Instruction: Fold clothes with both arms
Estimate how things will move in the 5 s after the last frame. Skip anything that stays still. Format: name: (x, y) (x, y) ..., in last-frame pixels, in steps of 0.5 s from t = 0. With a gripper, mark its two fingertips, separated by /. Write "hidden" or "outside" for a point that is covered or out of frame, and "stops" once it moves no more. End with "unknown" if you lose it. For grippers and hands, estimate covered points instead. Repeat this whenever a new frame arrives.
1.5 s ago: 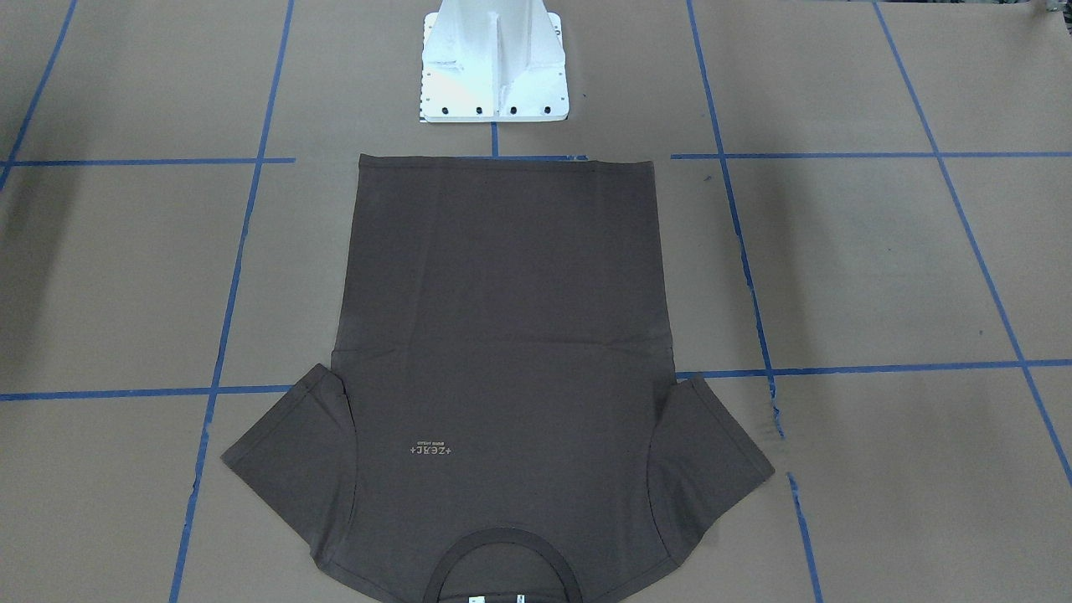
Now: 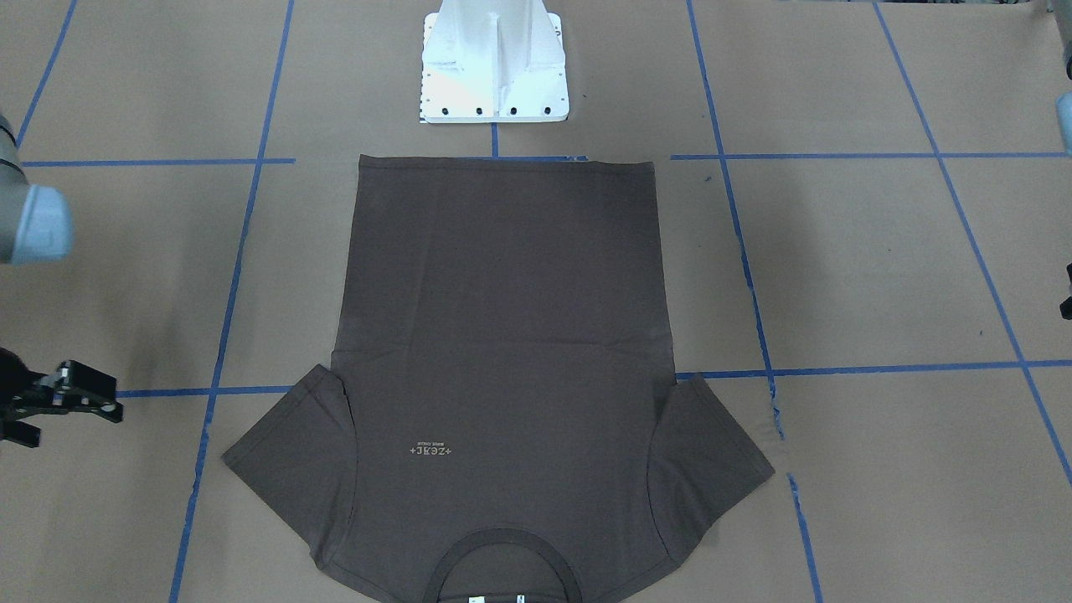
robot's left gripper: outside/(1054, 326) outside/(1004, 348) outside/(998, 355) outside/(996, 358) outside/(996, 358) outside/(996, 358) outside/(997, 359) outside/(1009, 360) outside/(1014, 362) outside/(1013, 366) (1019, 397)/(943, 380)
robot's right gripper: (164, 430)/(92, 451) (245, 457)/(177, 473) (271, 454)/(206, 468) (269, 454)/(208, 466) (265, 455)/(222, 464) (262, 457)/(237, 462) (270, 463)/(269, 463) (336, 469)/(335, 469) (420, 447)/(419, 447) (431, 444)/(428, 445) (413, 418)/(360, 428)

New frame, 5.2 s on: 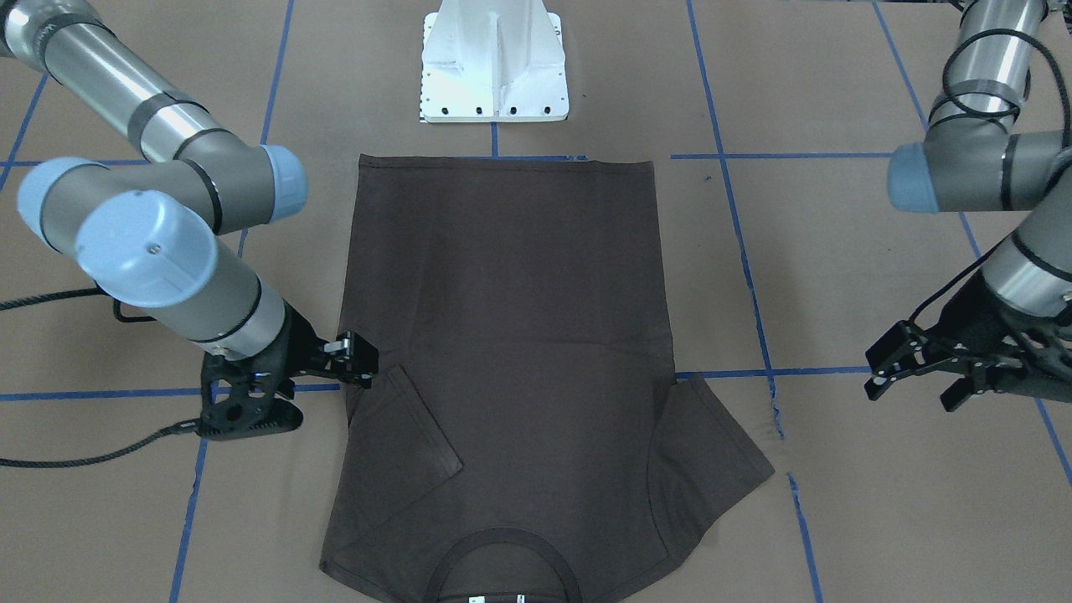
robot's left gripper: (946, 407)/(875, 395) (850, 449)/(785, 446) (813, 463)/(751, 464) (803, 475)/(742, 477) (790, 470)/(733, 472) (788, 471)/(735, 472) (786, 472)/(738, 473) (773, 475)/(750, 476) (757, 474)/(755, 474) (714, 455)/(712, 455) (597, 459)/(595, 460)
robot's right gripper: (368, 382)/(298, 393) (298, 319)/(224, 336) (290, 289)/(218, 311) (294, 284)/(222, 307) stops

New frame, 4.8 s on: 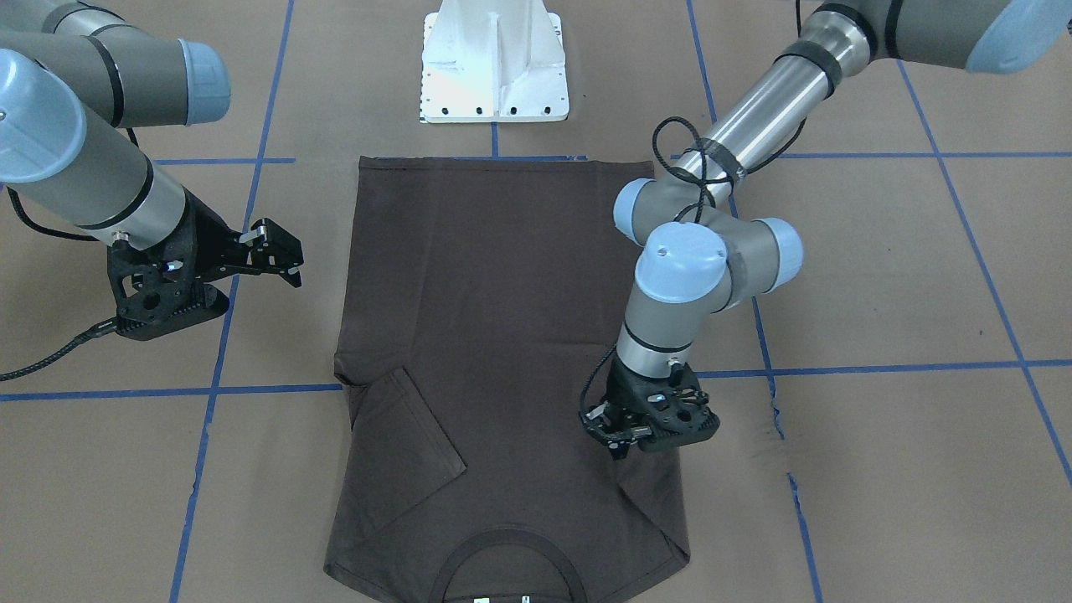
robot's left gripper: (624, 453)/(623, 453) (587, 464)/(586, 465) (584, 467)/(576, 469) (599, 449)/(547, 456) (641, 382)/(580, 384) (688, 285)/(623, 279) (690, 247)/(623, 238) (691, 242)/(623, 232) stops
robot's right gripper: (297, 281)/(225, 305) (296, 281)/(225, 305) (297, 280)/(226, 304) (293, 281)/(221, 303) (317, 246)/(247, 258) (360, 205)/(302, 209) (386, 180)/(335, 178) (395, 166)/(346, 162) (392, 166)/(348, 162) (392, 163)/(352, 160) (388, 163)/(359, 161)

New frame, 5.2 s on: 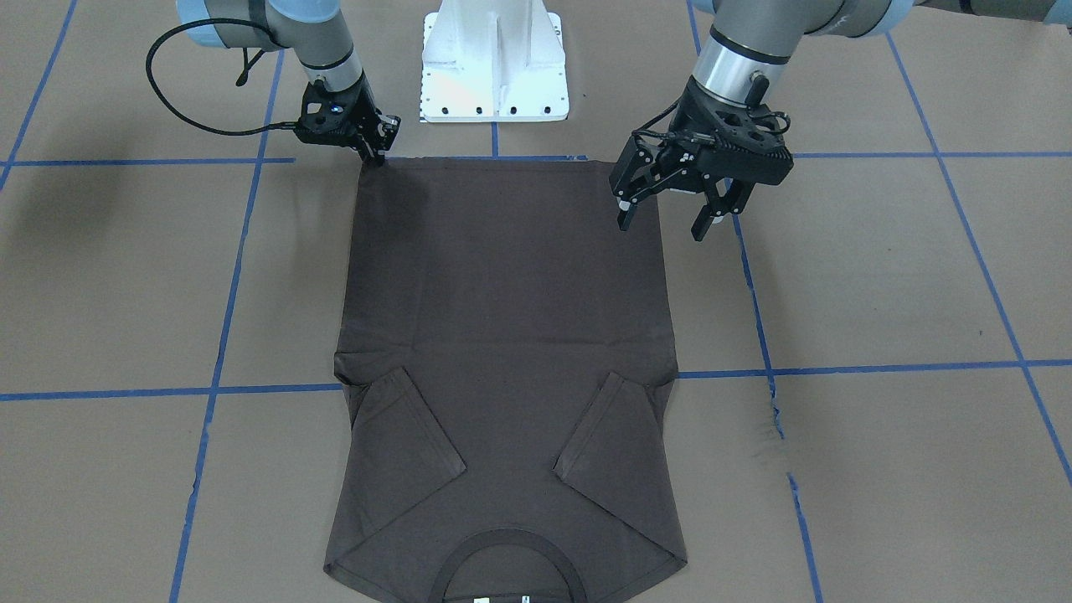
robot's left gripper: (692, 239)/(624, 228) (691, 239)/(623, 228) (691, 237)/(623, 226) (693, 230)/(624, 219) (692, 228)/(622, 217) (691, 228)/(622, 216) (691, 228)/(622, 216) (675, 211)/(612, 207) (652, 172)/(603, 184) (672, 160)/(630, 178) (669, 158)/(630, 176)

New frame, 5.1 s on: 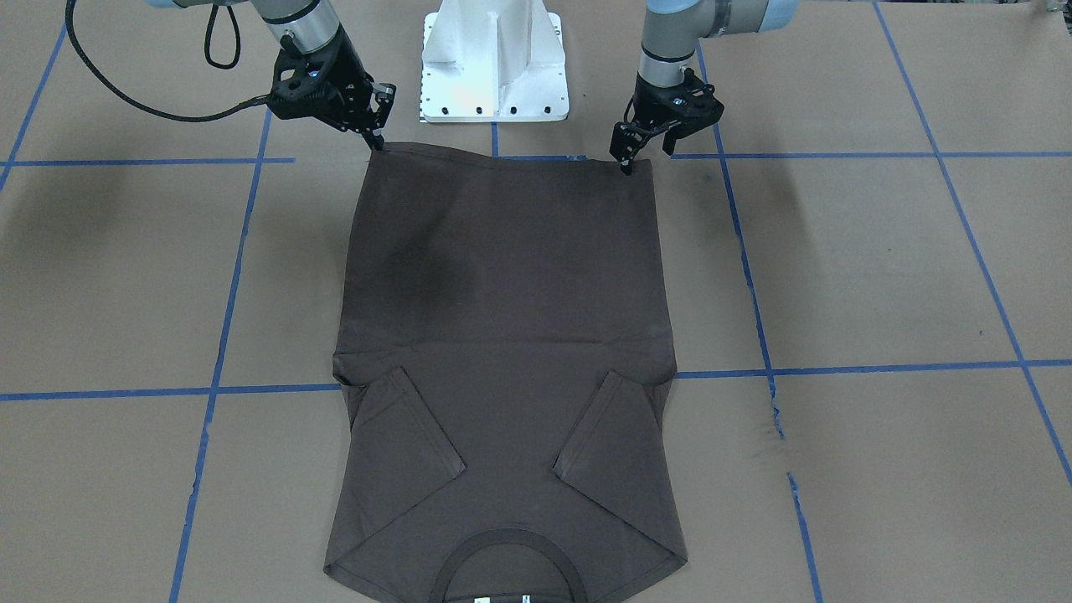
dark brown T-shirt: (506, 384) (506, 384) (506, 384) (506, 384) (506, 384) (505, 355) (504, 322) (503, 306) (505, 328) (507, 358) (509, 382)
robot's left gripper: (665, 156)/(627, 174) (658, 156)/(623, 172) (655, 160)/(629, 173) (648, 165)/(634, 172) (639, 167)/(639, 168) (639, 153)/(639, 153) (631, 93)/(630, 93) (635, 79)/(635, 79) (653, 137)/(653, 137) (691, 237)/(691, 237) (714, 337)/(713, 337)
robot's right gripper: (379, 148)/(378, 148) (379, 148)/(377, 148) (379, 147)/(378, 147) (379, 147)/(378, 147) (378, 148)/(376, 148) (367, 138)/(366, 139) (352, 92)/(350, 92) (347, 89)/(346, 89) (349, 165)/(348, 165) (333, 275)/(332, 275) (326, 386)/(325, 386)

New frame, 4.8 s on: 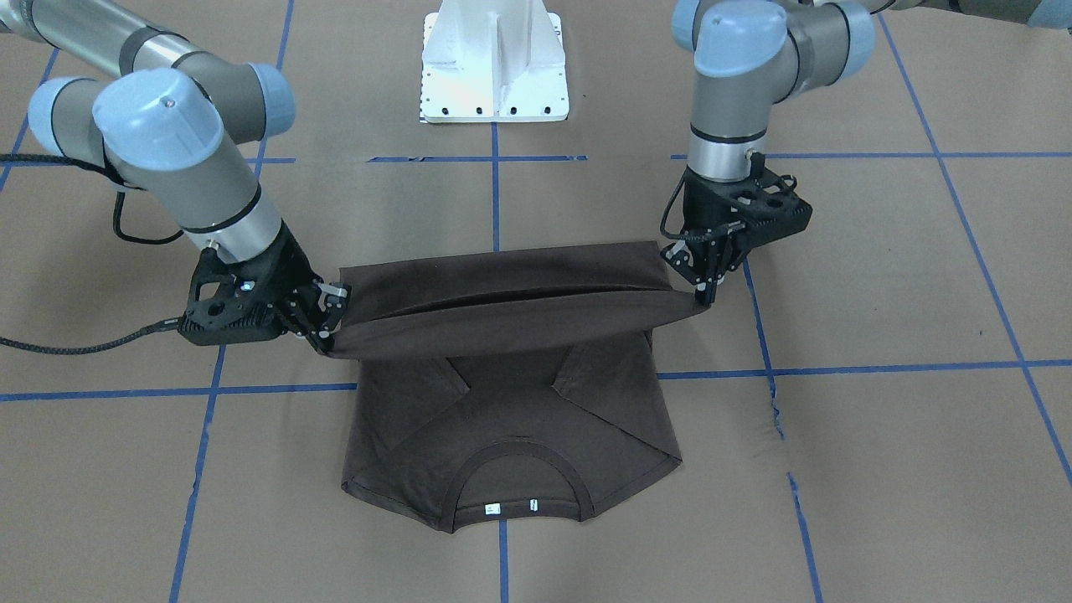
dark brown T-shirt: (509, 377) (508, 391) (507, 405) (507, 413) stops
robot's left gripper: (705, 301)/(704, 301) (735, 393)/(734, 393) (726, 441)/(726, 441) (725, 452)/(724, 453) (715, 456)/(714, 456) (708, 456)/(700, 460) (732, 437)/(675, 461) (723, 425)/(663, 449) (720, 422)/(660, 445) (720, 419)/(659, 442) (723, 412)/(662, 434)
robot's right gripper: (327, 346)/(326, 347) (334, 435)/(332, 435) (320, 476)/(318, 476) (298, 493)/(296, 493) (318, 486)/(317, 486) (337, 478)/(328, 478) (357, 443)/(295, 445) (363, 338)/(305, 345) (372, 332)/(330, 336) stops

